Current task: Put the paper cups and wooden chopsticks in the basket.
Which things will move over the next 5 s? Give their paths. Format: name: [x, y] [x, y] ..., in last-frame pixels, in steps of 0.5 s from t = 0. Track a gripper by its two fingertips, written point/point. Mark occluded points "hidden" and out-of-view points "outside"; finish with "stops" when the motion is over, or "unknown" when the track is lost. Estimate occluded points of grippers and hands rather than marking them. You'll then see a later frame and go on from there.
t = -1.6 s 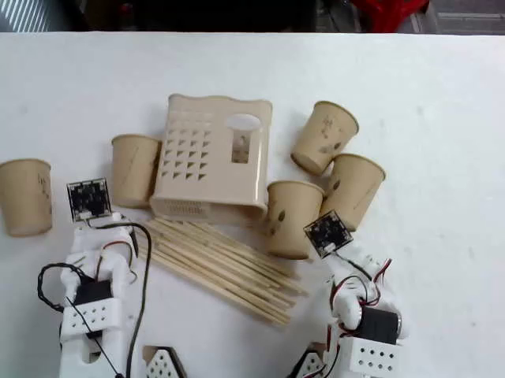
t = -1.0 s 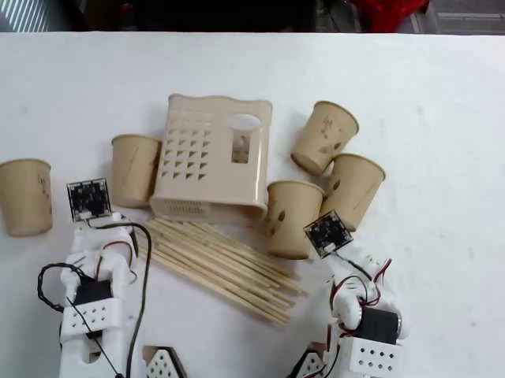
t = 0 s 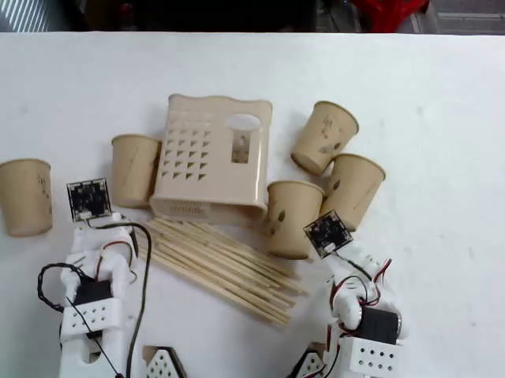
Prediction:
beige plastic basket: [213, 159] [213, 159] [213, 159] [213, 159] [213, 159] [223, 176] [223, 167] [249, 150] [250, 136] [250, 123] [247, 116]
brown paper cup: [352, 191] [352, 191] [352, 191] [352, 191] [352, 191] [392, 205] [465, 254] [485, 287] stops
brown paper cup: [294, 219] [294, 219] [294, 219] [292, 219] [290, 219] [339, 220] [398, 228] stops
brown paper cup: [135, 171] [135, 171] [135, 171] [135, 171] [135, 171] [122, 179] [128, 176] [129, 176] [127, 176] stops
left gripper: [110, 224]/[120, 223] [110, 224]/[120, 223] [110, 224]/[120, 223] [110, 224]/[120, 223] [110, 224]/[120, 223] [110, 224]/[120, 223] [110, 224]/[120, 223] [115, 223]/[125, 222] [126, 204]/[159, 215] [137, 185]/[193, 208] [149, 164]/[221, 195]
right gripper: [322, 258]/[330, 254] [312, 215]/[323, 208] [302, 171]/[317, 162] [276, 152]/[292, 138] [239, 150]/[256, 130] [254, 146]/[264, 132] [256, 138]/[267, 124] [286, 122]/[300, 106] [288, 111]/[303, 94] [291, 100]/[305, 82] [290, 97]/[305, 79]

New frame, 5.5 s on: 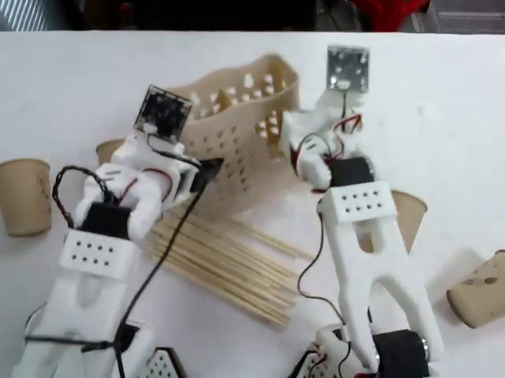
beige plastic basket: [233, 135] [233, 137] [230, 139] [226, 140] [227, 138] [229, 136] [235, 139] [241, 140] [245, 138] [243, 138] [238, 137]
left gripper: [162, 138]/[223, 160] [158, 125]/[217, 140] [159, 138]/[212, 162] [161, 158]/[208, 194] [163, 157]/[205, 192] [164, 152]/[203, 182] [164, 148]/[202, 176] [139, 134]/[186, 157] [112, 112]/[169, 125] [143, 89]/[193, 97] [181, 96]/[201, 100]
right gripper: [272, 130]/[294, 113] [272, 130]/[294, 119] [269, 132]/[291, 121] [265, 135]/[288, 123] [264, 142]/[287, 131] [264, 150]/[288, 140] [264, 163]/[293, 149] [265, 166]/[303, 147] [265, 162]/[312, 139] [264, 162]/[311, 139] [259, 161]/[304, 138]

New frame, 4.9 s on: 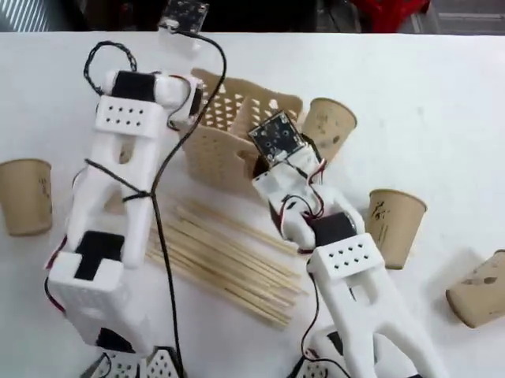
beige plastic basket: [238, 136] [239, 141] [251, 154] [231, 134] [217, 126] [210, 110] [215, 117] [220, 127] [226, 138] [230, 134] [228, 133]
left gripper: [180, 96]/[202, 101] [183, 96]/[197, 99] [199, 106]/[213, 110] [175, 96]/[189, 99] [158, 95]/[171, 96] [153, 89]/[165, 90] [159, 94]/[172, 95] [166, 100]/[178, 102] [172, 106]/[184, 109] [172, 107]/[197, 117] [142, 63]/[178, 69]
right gripper: [259, 159]/[305, 135] [262, 171]/[304, 150] [274, 185]/[320, 158] [257, 157]/[300, 135] [248, 151]/[295, 128] [255, 167]/[320, 140] [270, 176]/[323, 151] [326, 183]/[367, 168] [383, 189]/[410, 185] stops

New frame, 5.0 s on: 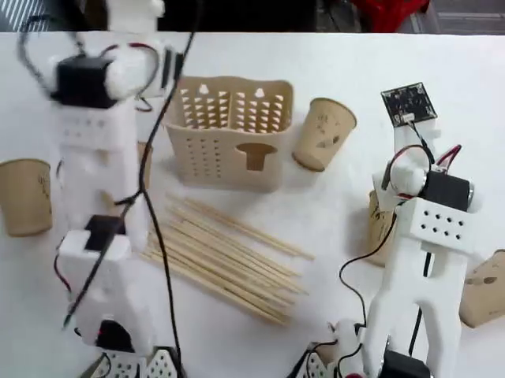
brown paper cup: [485, 289] [485, 289] [485, 289] [485, 289] [485, 289] [485, 289] [485, 289] [485, 289] [485, 289] hidden [493, 277]
left gripper: [142, 63]/[178, 69] [87, 87]/[122, 87] [122, 175]/[158, 183] [126, 185]/[162, 193] [127, 186]/[162, 194] [128, 187]/[163, 195] [128, 187]/[163, 195] [130, 189]/[165, 196] stops
right gripper: [382, 189]/[409, 185] [501, 228]/[503, 232] [493, 272]/[503, 276] [491, 272]/[503, 276] [493, 272]/[503, 277] [496, 272]/[503, 280] outside outside [501, 293]/[503, 303] [466, 265]/[486, 269] [477, 263]/[493, 269]

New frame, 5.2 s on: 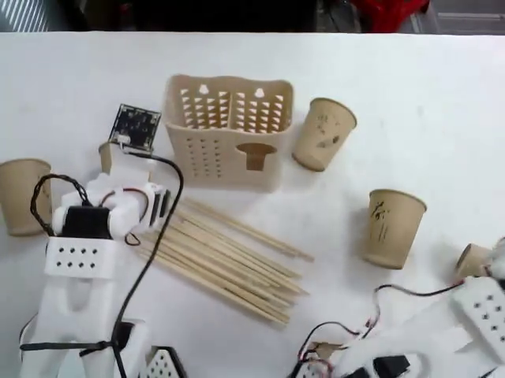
brown paper cup: [493, 277] [491, 285] [480, 313] [468, 340] hidden hidden hidden hidden [462, 319] [453, 301] [441, 277]
left gripper: [132, 190]/[166, 198] [132, 190]/[166, 198] [137, 191]/[171, 199] [142, 192]/[176, 201] stops
right gripper: [496, 272]/[503, 280] outside outside [454, 224]/[483, 224] [449, 255]/[481, 253] [441, 306]/[478, 300] [440, 312]/[479, 306] [464, 308]/[493, 299] [476, 321]/[500, 306] [448, 306]/[482, 286] [428, 280]/[466, 260]

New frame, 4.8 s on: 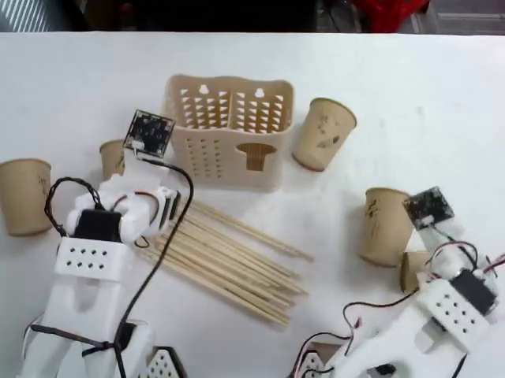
brown paper cup: [441, 276] [442, 277] [443, 277] [443, 276] [443, 274] [443, 272] [444, 261] [445, 207] [380, 102] [309, 83] [275, 80]
left gripper: [144, 192]/[178, 202] [142, 192]/[176, 201] [141, 192]/[175, 201] [141, 192]/[175, 201] [141, 193]/[175, 201] [141, 193]/[175, 202] [141, 193]/[175, 202] [140, 192]/[174, 201] [132, 190]/[166, 197] [110, 185]/[146, 188] [101, 183]/[137, 184]
right gripper: [428, 280]/[466, 260] outside outside outside outside [452, 255]/[477, 283] [454, 244]/[473, 272] [433, 201]/[461, 215] [357, 118]/[404, 94] [281, 98]/[331, 71] [246, 97]/[296, 68]

